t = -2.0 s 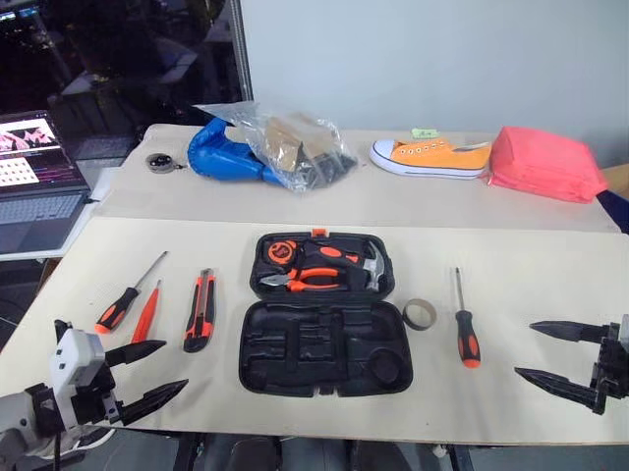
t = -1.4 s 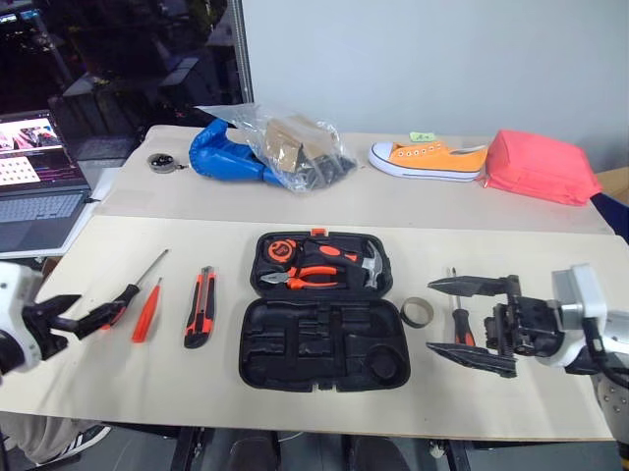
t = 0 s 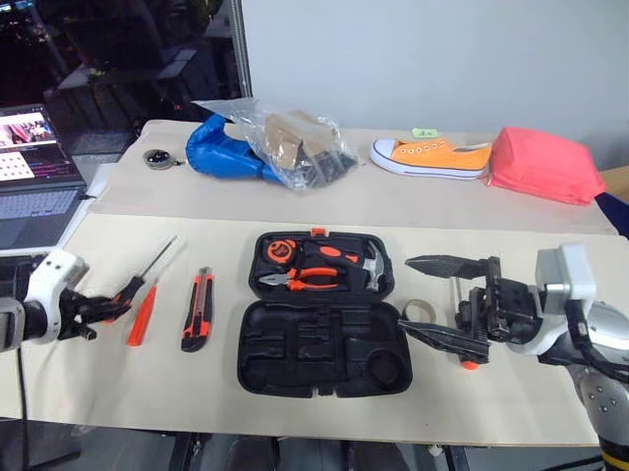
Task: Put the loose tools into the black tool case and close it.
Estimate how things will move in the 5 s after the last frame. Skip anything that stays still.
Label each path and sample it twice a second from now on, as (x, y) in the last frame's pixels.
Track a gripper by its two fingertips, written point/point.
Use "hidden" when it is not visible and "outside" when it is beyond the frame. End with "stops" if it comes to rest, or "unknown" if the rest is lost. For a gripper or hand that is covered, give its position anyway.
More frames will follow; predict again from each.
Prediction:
black and orange screwdriver: (134, 286) (289, 292) (299, 317) (298, 312) (296, 307) (299, 307) (296, 308) (292, 308) stops
black and orange screwdriver: (463, 326) (463, 326) (463, 326) (463, 326) (463, 326) (463, 326) (463, 326) (433, 318) (396, 308) (359, 298) (336, 320)
black tool case: (324, 316) (324, 316) (322, 315) (322, 313) (318, 310) (321, 309) (317, 310) (314, 310) stops
left gripper: (124, 300)/(132, 306) (261, 295)/(260, 310) (277, 311)/(277, 325) (278, 306)/(277, 320) (283, 263)/(277, 296) (301, 299)/(304, 304) (293, 289)/(298, 293) (265, 296)/(274, 320) (239, 311)/(251, 350) (213, 326)/(228, 380) (204, 335)/(221, 394)
right gripper: (405, 262)/(397, 322) (457, 291)/(444, 343) (479, 300)/(462, 352) (481, 299)/(465, 352) (484, 304)/(468, 355) (483, 301)/(464, 352) (489, 307)/(464, 340) (449, 302)/(425, 327) (401, 299)/(389, 318) (354, 295)/(353, 308) (336, 314)/(338, 329)

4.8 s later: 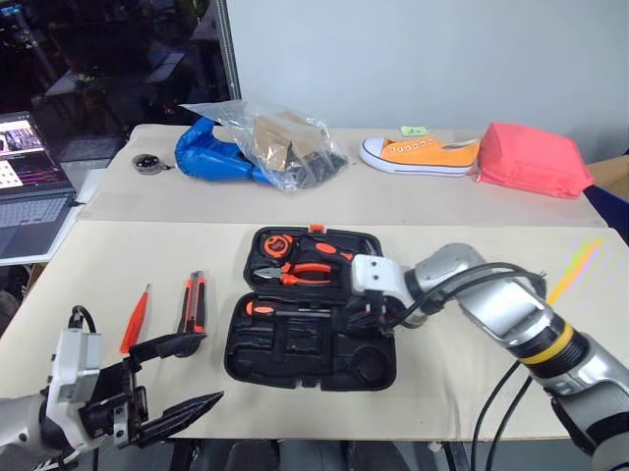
orange voltage tester pen: (135, 321) (135, 321) (135, 321) (135, 321) (135, 321) (135, 321) (135, 321) (149, 300) (248, 306) (276, 317) (280, 328)
left gripper: (207, 335)/(224, 392) (200, 337)/(217, 395) (194, 334)/(211, 392) (190, 332)/(207, 388) (190, 329)/(208, 384) (148, 311)/(186, 333) (130, 328)/(156, 322) (144, 309)/(156, 309) (235, 301)/(237, 315) (263, 307)/(264, 327) (271, 314)/(273, 339)
right gripper: (338, 312)/(340, 327) (333, 316)/(335, 332) (336, 306)/(337, 321) (333, 300)/(334, 310) (323, 309)/(325, 315) (337, 283)/(336, 304) (351, 275)/(352, 326) (359, 282)/(360, 338) (394, 301)/(395, 360) (411, 308)/(408, 369) (422, 312)/(415, 375)

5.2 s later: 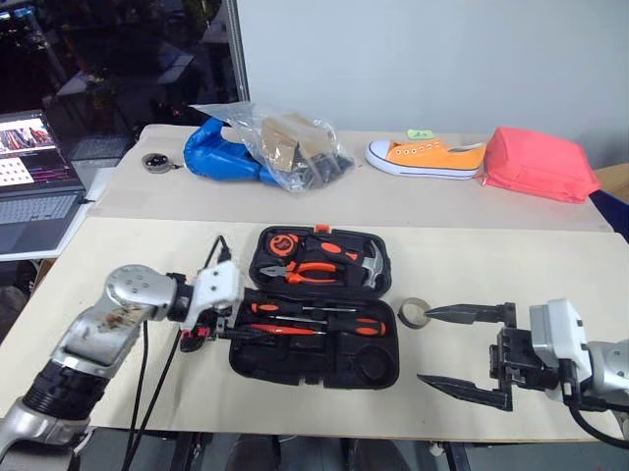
left gripper: (268, 298)/(274, 337) (275, 299)/(280, 302) (281, 326)/(284, 331) (281, 329)/(285, 333) (282, 331)/(285, 336) (281, 330)/(285, 334) (281, 318)/(285, 322) (290, 340)/(294, 344) (289, 329)/(293, 333) (286, 324)/(290, 328) (267, 321)/(277, 323)
right gripper: (424, 313)/(417, 376) (419, 307)/(412, 369) (416, 307)/(409, 369) (415, 307)/(408, 369) (414, 308)/(408, 370) (414, 308)/(408, 370) (415, 307)/(408, 368) (415, 307)/(408, 367) (415, 307)/(408, 367) (414, 308)/(407, 368) (409, 306)/(403, 366)

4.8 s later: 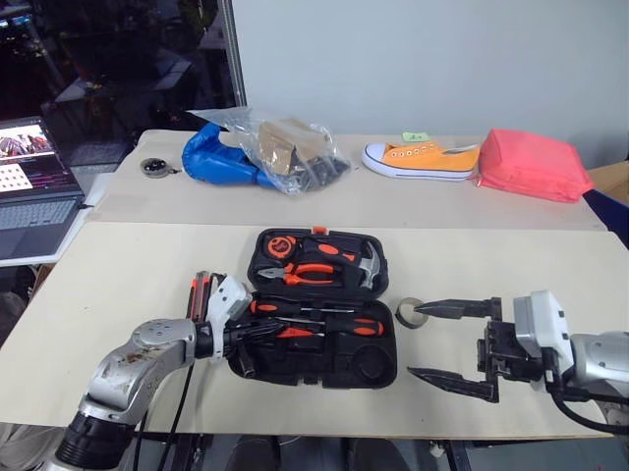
orange and black utility knife: (199, 312) (199, 312) (199, 312) (218, 290) (265, 330) (289, 357) (294, 362) (297, 364) (298, 363) (303, 360) (309, 359)
black tool case: (316, 310) (316, 310) (316, 310) (316, 310) (316, 310) (316, 310) (316, 310) (316, 310) (320, 310) (324, 309) (329, 308)
left gripper: (285, 322)/(289, 326) (241, 320)/(259, 320) (197, 317)/(230, 314) (209, 294)/(231, 302) (253, 325)/(260, 346) (272, 349)/(272, 373) (288, 345)/(288, 383) (292, 342)/(295, 359) (286, 357)/(290, 362) (286, 348)/(290, 353) (291, 341)/(296, 345)
right gripper: (413, 308)/(407, 369) (402, 302)/(398, 363) (392, 297)/(389, 356) (392, 289)/(385, 348) (427, 305)/(420, 363) (441, 318)/(436, 378) (439, 318)/(435, 382) (435, 314)/(431, 378) (431, 308)/(426, 372) (422, 309)/(417, 372) (415, 309)/(410, 370)

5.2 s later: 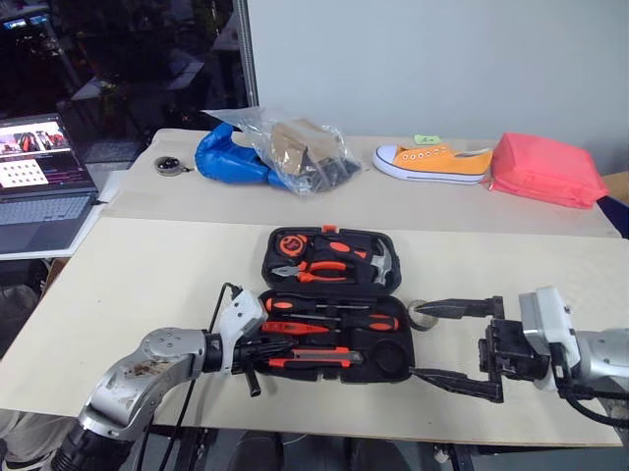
black and orange screwdriver: (352, 321) (350, 321) (350, 321) (350, 321) (350, 321) (350, 321) (352, 329) (348, 327) (350, 327) (341, 312) hidden
orange voltage tester pen: (296, 329) (295, 331) (295, 331) (295, 331) (295, 331) (295, 331) (296, 334) (291, 334) (292, 334) (287, 319) hidden
orange and black utility knife: (312, 358) (312, 360) (312, 360) (312, 360) (312, 360) (312, 360) (309, 364) (306, 364) (307, 364) (300, 346) hidden
roll of tape: (421, 315) (421, 315) (421, 315) (429, 307) (396, 341) (393, 356) (390, 368) (386, 368) (388, 369) (377, 349) hidden
black tool case: (331, 307) (330, 308) (330, 308) (330, 308) (330, 308) (330, 308) (331, 313) (326, 312) (328, 312) (320, 296) (319, 305)
left gripper: (294, 339)/(299, 343) (280, 298)/(289, 326) (283, 299)/(292, 343) (280, 312)/(292, 354) (268, 327)/(283, 370) (250, 346)/(257, 397) (248, 303)/(263, 340) (275, 235)/(273, 241) (278, 257)/(277, 263) (260, 244)/(260, 251) (233, 256)/(238, 270)
right gripper: (414, 308)/(408, 369) (459, 301)/(445, 346) (417, 302)/(414, 341) (427, 307)/(425, 325) (397, 347)/(395, 357) (394, 362)/(393, 374) (376, 324)/(379, 358) (405, 264)/(407, 268) (389, 267)/(390, 273) (386, 254)/(387, 260) (400, 277)/(398, 286)

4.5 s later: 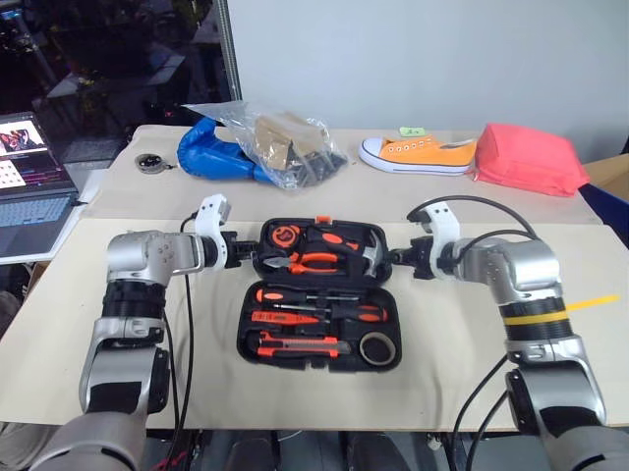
black tool case: (320, 296) (319, 305) (317, 314) (314, 322) (312, 315) (289, 270) (287, 268) (287, 268) (287, 268) (287, 265) (285, 262)
left gripper: (260, 244)/(260, 251) (233, 256)/(238, 270) (206, 268)/(216, 290) (187, 279)/(199, 311) (229, 330)/(230, 382) (251, 309)/(262, 354) (256, 308)/(278, 342) (257, 309)/(280, 341) (255, 310)/(277, 343) (267, 314)/(279, 348) (269, 314)/(279, 347)
right gripper: (386, 254)/(387, 260) (400, 277)/(398, 286) (414, 299)/(409, 313) (435, 343)/(430, 361) (369, 366)/(368, 371) (346, 275)/(347, 280) (339, 289)/(318, 312) (329, 293)/(309, 312) (322, 292)/(313, 300) (329, 279)/(310, 297) (322, 284)/(317, 292)

